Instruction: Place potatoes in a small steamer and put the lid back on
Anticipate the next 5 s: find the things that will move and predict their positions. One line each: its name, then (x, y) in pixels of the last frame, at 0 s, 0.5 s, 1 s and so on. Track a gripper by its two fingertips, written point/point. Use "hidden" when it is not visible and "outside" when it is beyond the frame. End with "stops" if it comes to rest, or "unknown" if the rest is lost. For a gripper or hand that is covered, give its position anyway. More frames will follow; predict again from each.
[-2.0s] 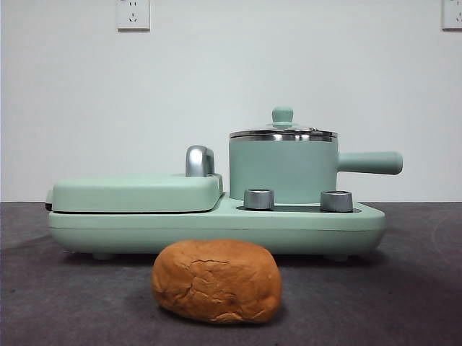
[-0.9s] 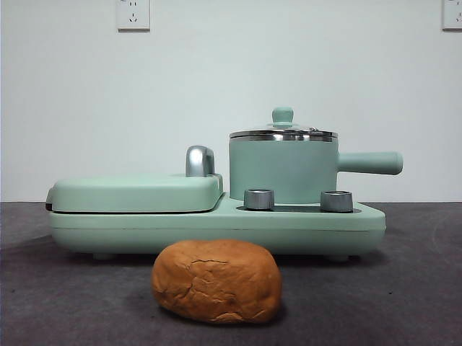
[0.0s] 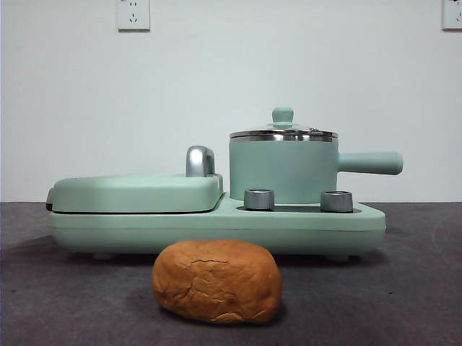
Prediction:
glass pot lid with green knob: (284, 128) (284, 128) (284, 128) (284, 128) (284, 128) (284, 127) (284, 127) (272, 112) (233, 67) (175, 21) (146, 2)
left gripper: outside (112, 2)/(130, 0) (191, 32)/(210, 21) (247, 64)/(266, 55) (274, 96)/(293, 89) (280, 118)/(297, 112) (287, 119)/(297, 115) (275, 102)/(286, 99) (236, 53)/(247, 49) (177, 6)/(190, 6) outside
right gripper: outside outside outside outside outside outside outside outside outside (427, 5)/(445, 14) (346, 60)/(357, 77)

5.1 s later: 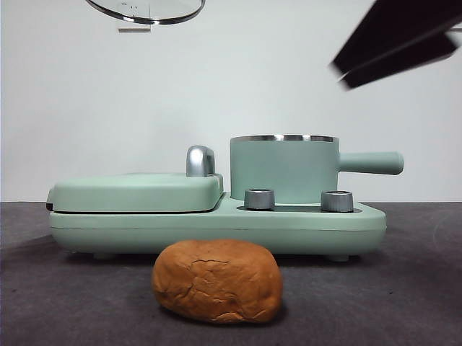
glass pot lid with green knob: (144, 0) (143, 0) (143, 0) (143, 0) (143, 1) (142, 4) (142, 4) (142, 4) (142, 4) (142, 4) (154, 5)
brown potato: (217, 281) (217, 281) (216, 282) (235, 253) (307, 118) (301, 63) (286, 107) (284, 132) hidden hidden hidden
right gripper: (334, 68)/(344, 86) (241, 169)/(261, 166) (220, 260)/(241, 247) (246, 260)/(268, 243) (310, 108)/(348, 107) (299, 54)/(334, 57) (282, 102)/(311, 103) (278, 138)/(302, 139) (273, 131)/(300, 135) (288, 62)/(320, 67) (337, 9)/(372, 16)

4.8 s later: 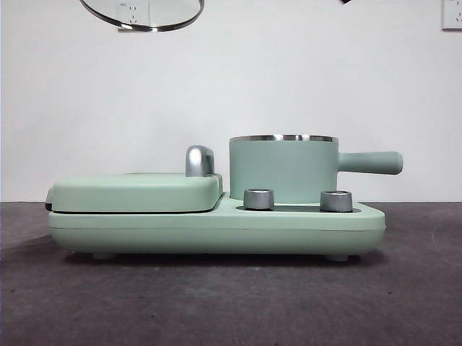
glass pot lid with green knob: (142, 4) (169, 7) (206, 19) (250, 57) (270, 101) (281, 119) (287, 124) (287, 126) (284, 124) (284, 126) (284, 128)
left gripper: outside outside outside (252, 41)/(263, 36) (272, 89)/(282, 84) (282, 109)/(292, 105) (289, 116)/(299, 112) (289, 118)/(299, 115) (285, 118)/(295, 113) (284, 119)/(296, 115) (284, 120)/(297, 117)
right gripper: (310, 0)/(344, 2) (369, 21)/(406, 34) (406, 35)/(445, 53) outside outside outside outside outside outside outside outside

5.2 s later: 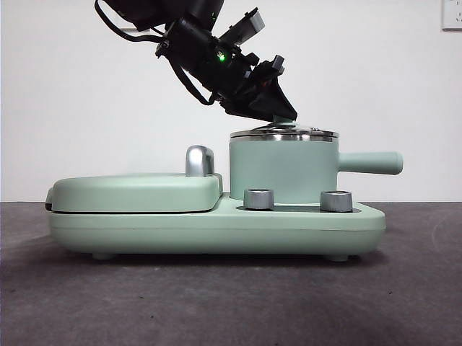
left gripper: (284, 120)/(297, 117) (267, 115)/(291, 104) (210, 110)/(238, 90) (145, 97)/(173, 74) (77, 95)/(110, 69) (17, 95)/(50, 66) outside outside outside outside outside

